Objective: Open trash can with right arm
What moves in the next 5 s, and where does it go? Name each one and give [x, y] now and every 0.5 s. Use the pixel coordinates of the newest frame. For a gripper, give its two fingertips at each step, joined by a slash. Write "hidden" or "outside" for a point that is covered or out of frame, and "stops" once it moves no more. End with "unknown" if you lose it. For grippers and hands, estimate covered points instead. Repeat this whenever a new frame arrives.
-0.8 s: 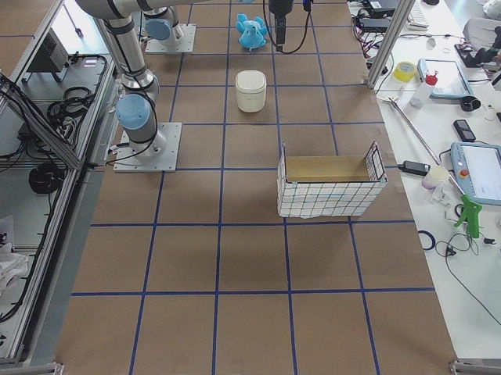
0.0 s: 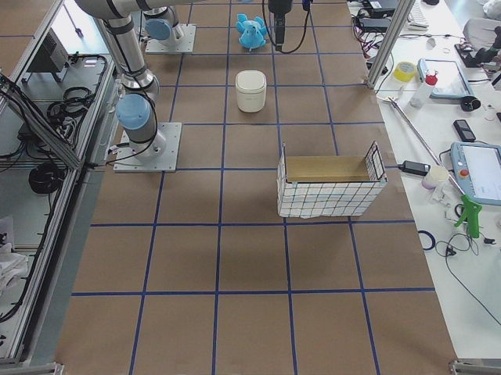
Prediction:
black gripper: [279, 51]/[279, 46] [278, 51]/[278, 46] [278, 51]/[278, 46] [278, 50]/[278, 46] [278, 49]/[278, 46] [275, 47]/[275, 45] [267, 46]/[267, 44] [259, 45]/[259, 43] [254, 65]/[254, 64] [253, 77]/[253, 76] [252, 85]/[252, 83]

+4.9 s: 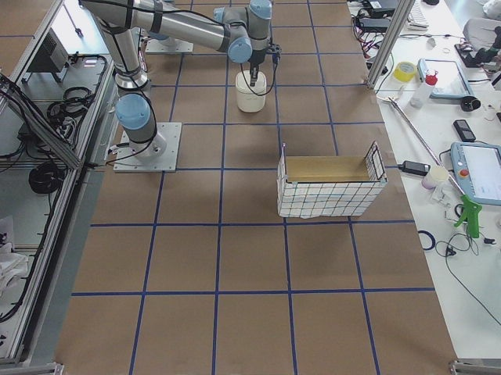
black gripper: [252, 86]/[252, 84] [255, 80]/[255, 79] [257, 74]/[257, 73] [260, 65]/[260, 63] [262, 41]/[262, 40] [264, 40]/[264, 38] [266, 43]/[266, 41] [269, 46]/[269, 44] stops

